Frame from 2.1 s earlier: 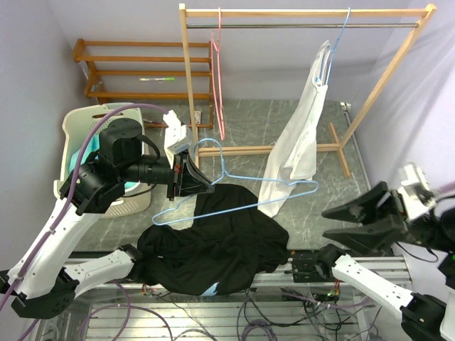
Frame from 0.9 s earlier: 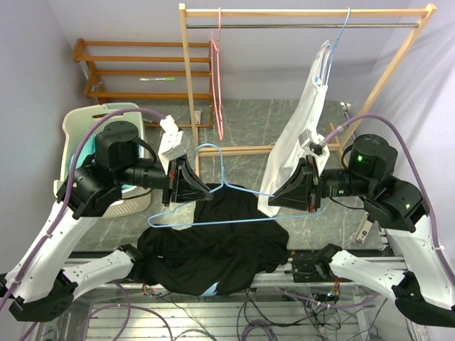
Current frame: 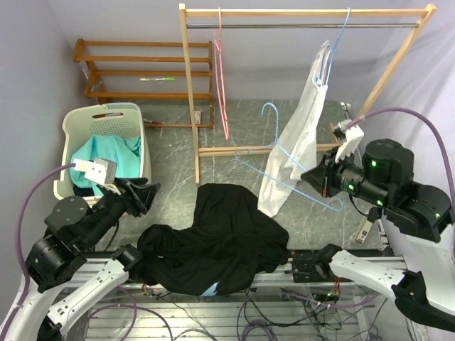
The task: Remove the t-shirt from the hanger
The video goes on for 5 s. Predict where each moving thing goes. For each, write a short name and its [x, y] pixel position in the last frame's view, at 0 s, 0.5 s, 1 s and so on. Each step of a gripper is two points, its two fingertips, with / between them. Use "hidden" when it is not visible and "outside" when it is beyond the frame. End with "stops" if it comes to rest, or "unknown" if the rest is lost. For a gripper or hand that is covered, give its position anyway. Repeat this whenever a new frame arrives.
light blue hanger: [283, 163] [282, 92] [263, 77] [255, 72] stops
black t-shirt: [213, 244] [213, 244] [213, 244] [213, 244] [213, 244] [213, 244] [213, 244] [214, 244] [212, 242] [191, 213] [146, 149]
robot's left gripper: [147, 178]/[160, 182] [141, 184]/[153, 186] [134, 185]/[147, 186] [134, 184]/[150, 185] [198, 199]/[210, 202] [217, 232]/[234, 248] [212, 223]/[232, 239] [215, 230]/[231, 247] [225, 236]/[225, 236] [202, 179]/[202, 179] [131, 117]/[131, 117]
robot's right gripper: [303, 174]/[303, 174] [296, 112]/[297, 112] [270, 87]/[270, 87] [269, 117]/[296, 112] [322, 183]/[345, 177] [310, 187]/[334, 182] [301, 189]/[324, 182] [299, 189]/[321, 182] stops

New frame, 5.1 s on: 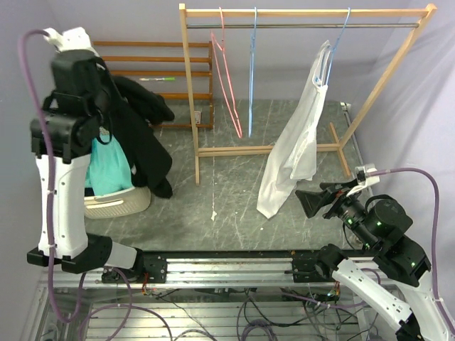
black t-shirt: [133, 130] [120, 96] [104, 95] [100, 120] [112, 148] stops
robot's left gripper: [115, 89]/[115, 89] [97, 48]/[97, 48] [51, 16]/[51, 16] [87, 104]/[87, 104] [102, 133]/[123, 120] [165, 157]/[171, 158] [176, 170]/[181, 171] [196, 188]/[200, 190] [191, 189]/[195, 191] stops
robot's right gripper: [297, 190]/[319, 183] [292, 188]/[314, 182] [292, 188]/[315, 182] [292, 188]/[315, 183] [294, 188]/[317, 183] [294, 188]/[317, 183] [317, 152]/[336, 149] [302, 70]/[331, 76] [325, 69]/[351, 76] [326, 84]/[332, 86] [326, 89]/[335, 91]

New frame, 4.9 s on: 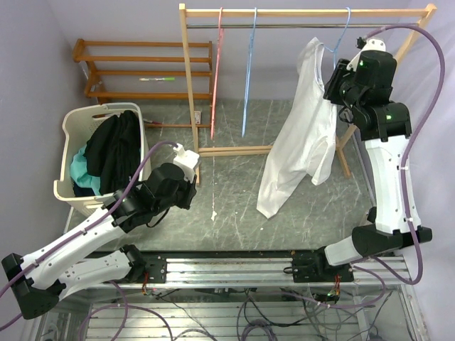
white t-shirt: [301, 136] [304, 136] [301, 127] [306, 119] [307, 129] [299, 167] [270, 206] [246, 223] [242, 224] [236, 227] [222, 227]
light blue hanger: [329, 70] [333, 72] [331, 67] [335, 55] [328, 70] [303, 132] [268, 188] [258, 200] [257, 199] [253, 198] [232, 195]
robot's left gripper: [192, 190]/[195, 191] [192, 190]/[195, 191] [192, 189]/[195, 191] [186, 187]/[199, 193] [183, 185]/[198, 194] [186, 179]/[203, 196] [211, 167]/[219, 194] [227, 176]/[229, 202] [239, 191]/[239, 192] [234, 198]/[234, 198] [205, 190]/[205, 190]
robot's right gripper: [327, 85]/[334, 87] [337, 97]/[338, 97] [326, 104]/[327, 105] [333, 91]/[334, 91] [333, 90]/[333, 91] [319, 162]/[320, 161] [295, 227]/[295, 226] [293, 233]/[293, 232] [291, 230]/[291, 229] [290, 229]/[290, 227] [292, 234]/[293, 219]

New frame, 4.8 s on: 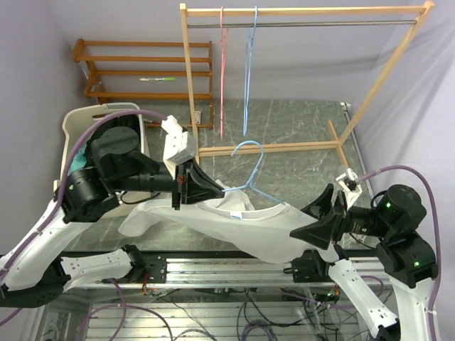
white t-shirt: [230, 227] [211, 227] [204, 225] [201, 236] [199, 248] [198, 254] [200, 256] stops
light blue hanger: [247, 197] [215, 193] [194, 197] [199, 190] [205, 183] [221, 191] [237, 207] [250, 214] [254, 208] [276, 203] [302, 139]
robot's left gripper: [224, 194]/[224, 194] [190, 192]/[190, 192] [165, 200]/[165, 200] [153, 198]/[153, 198] [153, 196]/[153, 196] [212, 205]/[212, 205] [218, 221]/[218, 221] [224, 216]/[224, 216] [230, 204]/[230, 205] [186, 183]/[192, 206] [178, 188]/[188, 198]
robot's right gripper: [291, 231]/[291, 217] [293, 226]/[293, 224] [308, 201]/[309, 201] [305, 203]/[306, 202] [302, 211]/[304, 209] [325, 252]/[325, 231] [289, 202]/[290, 190] [289, 213]/[288, 201] [288, 209]/[288, 208] [299, 216]/[300, 216] [315, 159]/[316, 159]

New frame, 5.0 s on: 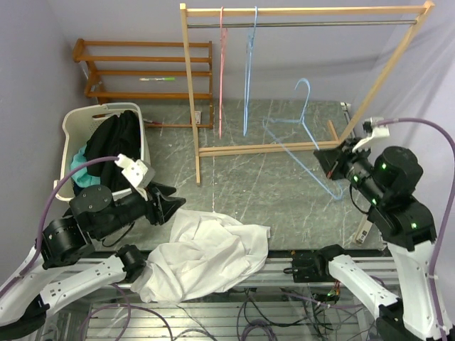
white t-shirt: [202, 256] [202, 256] [202, 256] [202, 256] [202, 256] [202, 256] [202, 256] [212, 239] [206, 204] [155, 147] [116, 117]
light blue hanger: [303, 138] [305, 76] [288, 62] [291, 66] [290, 70] [292, 70] [293, 70] [289, 70] stops
robot's left gripper: [176, 189]/[186, 198] [176, 192]/[187, 201] [179, 193]/[190, 202] [181, 192]/[197, 204] [209, 225]/[225, 236] [181, 255]/[205, 264] [175, 251]/[198, 257] [210, 252]/[210, 252] [196, 171]/[196, 171] [131, 117]/[131, 117] [90, 83]/[90, 83]
robot's right gripper: [316, 150]/[316, 150] [319, 97]/[320, 97] [297, 79]/[298, 79] [300, 125]/[324, 122] [302, 177]/[326, 174] [300, 180]/[323, 175] stops

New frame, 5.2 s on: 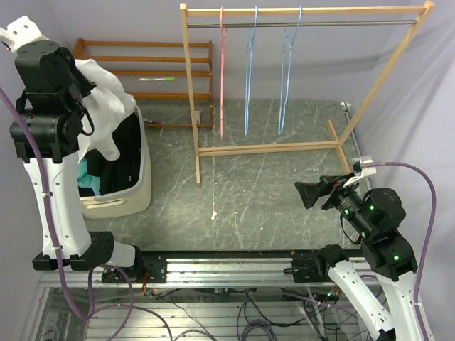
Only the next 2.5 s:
white t-shirt: [100, 109] [107, 143] [109, 145] stops
robot's left gripper: [76, 74]/[76, 74] [85, 116]/[85, 116] [107, 171]/[110, 169] [113, 157]/[134, 145] [123, 164]/[147, 158] [130, 169]/[154, 164]

